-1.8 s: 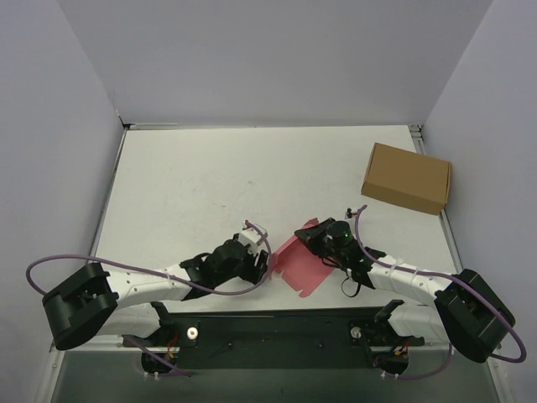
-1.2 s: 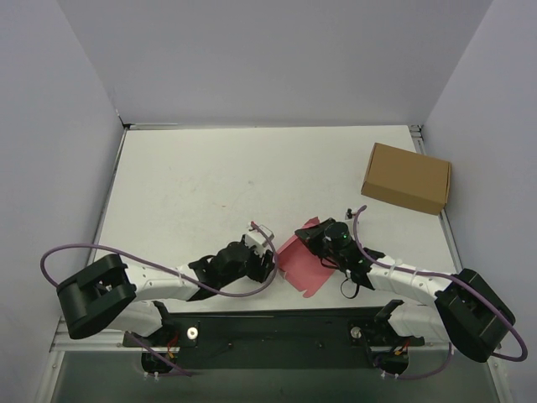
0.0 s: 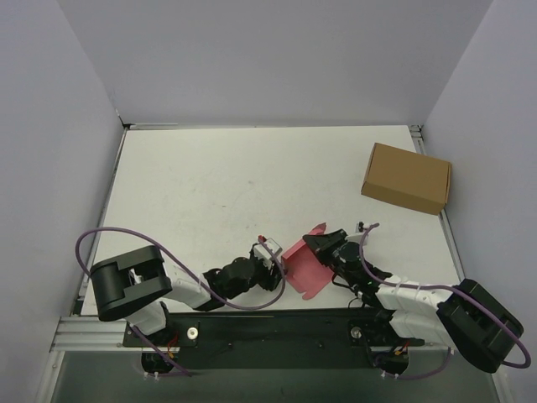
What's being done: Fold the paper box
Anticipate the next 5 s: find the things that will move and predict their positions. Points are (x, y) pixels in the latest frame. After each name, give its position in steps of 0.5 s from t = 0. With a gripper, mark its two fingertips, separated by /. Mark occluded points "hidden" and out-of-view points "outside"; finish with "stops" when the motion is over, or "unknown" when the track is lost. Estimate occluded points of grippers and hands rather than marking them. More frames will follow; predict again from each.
robot's left gripper: (276, 259)/(287, 269) (277, 257)/(288, 267) (272, 254)/(285, 263) (272, 251)/(287, 260) (274, 248)/(288, 257) (277, 247)/(284, 251) (270, 245)/(276, 248) (269, 245)/(274, 247) (274, 244)/(279, 246) stops

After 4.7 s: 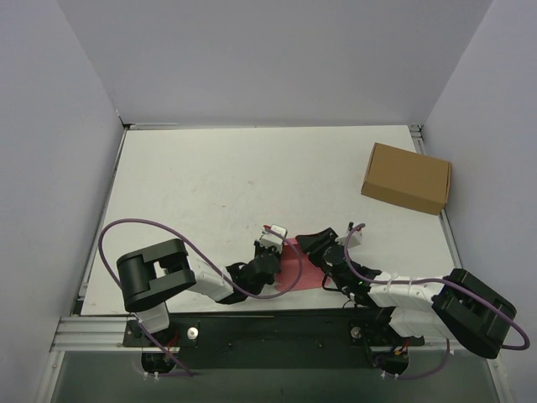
robot's left gripper: (277, 245)/(281, 246) (278, 245)/(284, 247) (268, 249)/(285, 260) (263, 234)/(280, 238) (270, 247)/(284, 249) (258, 243)/(275, 251) (261, 252)/(275, 261) (276, 249)/(285, 257) (278, 245)/(287, 252) (278, 242)/(286, 246) (279, 239)/(288, 245)

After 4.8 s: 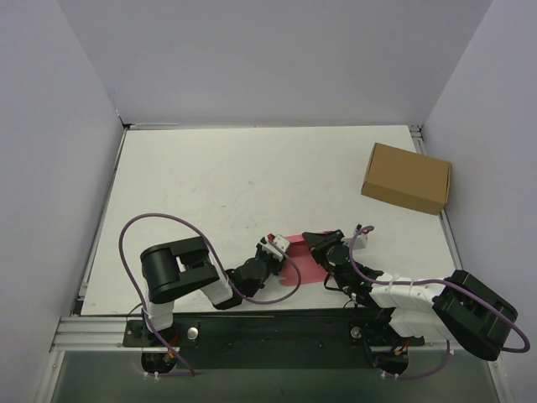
pink paper box: (305, 259) (305, 259) (304, 259) (304, 259) (284, 258) (271, 268) (266, 275) (266, 277) (265, 280) (267, 279) (272, 281)
robot's left gripper: (278, 240)/(287, 246) (280, 239)/(286, 243) (278, 237)/(282, 239) (280, 235)/(283, 237) (258, 230)/(261, 232) (251, 249)/(253, 251) (250, 254)/(252, 256) (249, 258)/(251, 259) (246, 258)/(248, 259) (246, 256)/(251, 260) (239, 250)/(251, 258)
robot's right gripper: (304, 234)/(306, 237) (304, 234)/(305, 237) (303, 235)/(305, 237) (306, 236)/(307, 239) (313, 234)/(330, 245) (309, 262)/(330, 259) (301, 265)/(313, 261) (300, 266)/(303, 265) (297, 266)/(301, 265) (302, 268)/(305, 267) (304, 268)/(307, 267)

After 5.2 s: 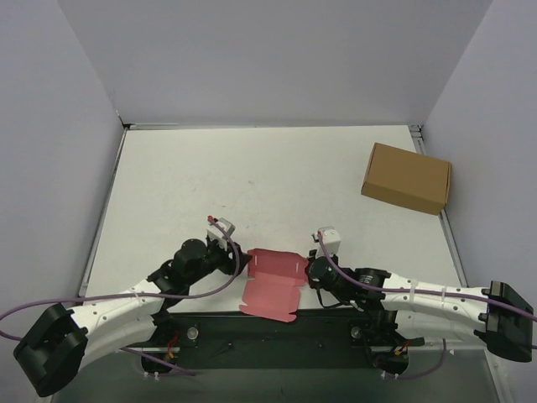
pink paper box: (274, 283) (275, 283) (274, 284) (262, 277) (254, 270) (254, 265) (259, 262) (264, 259) (268, 256) (273, 257) (275, 257)
robot's left gripper: (237, 246)/(251, 255) (244, 247)/(255, 254) (252, 249)/(252, 249) (234, 238)/(234, 238) (228, 238)/(228, 238) (227, 238)/(227, 238) (226, 238)/(226, 238) (226, 241)/(232, 243) (226, 239)/(245, 250) (214, 246)/(234, 250) (223, 246)/(242, 252)
robot's right gripper: (306, 270)/(310, 269) (307, 270)/(310, 269) (305, 266)/(327, 263) (271, 245)/(288, 254) (253, 230)/(263, 244) (255, 227)/(262, 237) (258, 227)/(262, 232) (259, 227)/(261, 230) (261, 230)/(263, 233) (269, 233)/(271, 235) (270, 233)/(272, 235)

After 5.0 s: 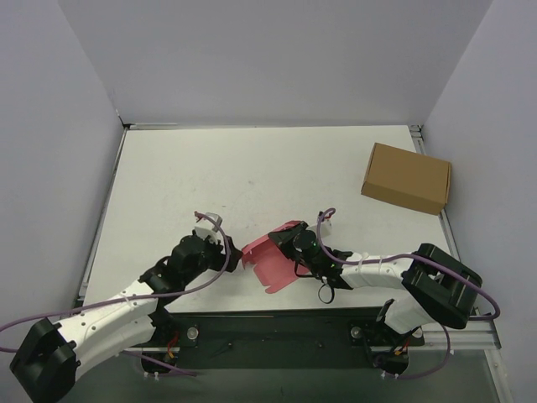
robot's left gripper: (222, 246)/(241, 252) (227, 244)/(245, 250) (234, 245)/(252, 253) (233, 235)/(252, 245) (216, 242)/(237, 245) (231, 248)/(249, 255) (240, 252)/(255, 260) (245, 250)/(258, 257) (250, 250)/(261, 256) (250, 247)/(261, 253) (250, 245)/(260, 251)

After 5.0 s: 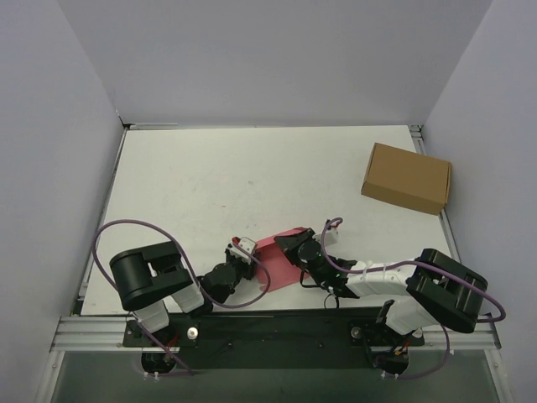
pink paper box: (281, 259) (276, 259) (274, 261) (271, 257) (266, 265) (265, 266) (264, 266) (261, 263) (259, 262) (262, 270) (262, 272)
robot's left gripper: (250, 245)/(260, 251) (249, 244)/(254, 245) (250, 243)/(253, 245) (250, 229)/(253, 230) (249, 250)/(251, 251) (249, 251)/(250, 252) (249, 251)/(251, 252) (247, 244)/(249, 245) (246, 245)/(248, 245) (249, 255)/(250, 256) (246, 252)/(250, 254)
robot's right gripper: (276, 238)/(278, 240) (273, 240)/(275, 242) (275, 241)/(276, 243) (286, 238)/(305, 246) (304, 255)/(329, 253) (290, 262)/(309, 258) (298, 260)/(302, 260) (295, 260)/(299, 259) (293, 261)/(297, 260) (296, 268)/(300, 267) (296, 268)/(300, 267)

